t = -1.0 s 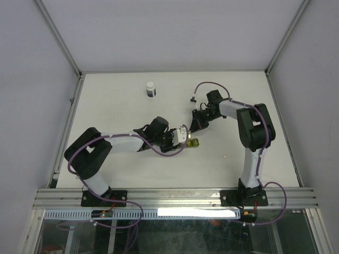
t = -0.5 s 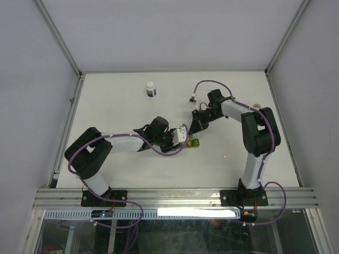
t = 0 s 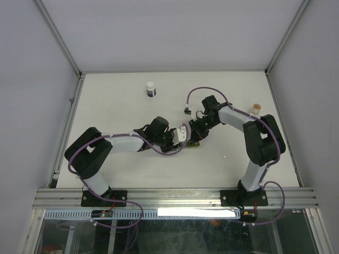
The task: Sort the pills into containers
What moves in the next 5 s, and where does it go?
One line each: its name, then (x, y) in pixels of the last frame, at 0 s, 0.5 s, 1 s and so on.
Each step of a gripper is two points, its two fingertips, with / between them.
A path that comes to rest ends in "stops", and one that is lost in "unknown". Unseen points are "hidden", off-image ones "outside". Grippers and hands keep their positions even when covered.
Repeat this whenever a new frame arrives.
robot's left gripper: (175, 143)/(176, 150) (175, 143)/(176, 150) (176, 143)/(177, 150) (176, 143)/(177, 149) (176, 138)/(181, 155) (171, 126)/(181, 141) (167, 125)/(176, 138) (162, 121)/(172, 135) (158, 98)/(170, 112) (151, 88)/(165, 103) (149, 90)/(162, 106)
robot's right gripper: (190, 143)/(190, 143) (189, 141)/(190, 141) (189, 139)/(189, 139) (190, 141)/(190, 141) (195, 137)/(197, 130) (200, 145)/(200, 133) (202, 149)/(200, 135) (205, 149)/(203, 135) (211, 109)/(220, 92) (217, 92)/(233, 79) (220, 85)/(238, 75)

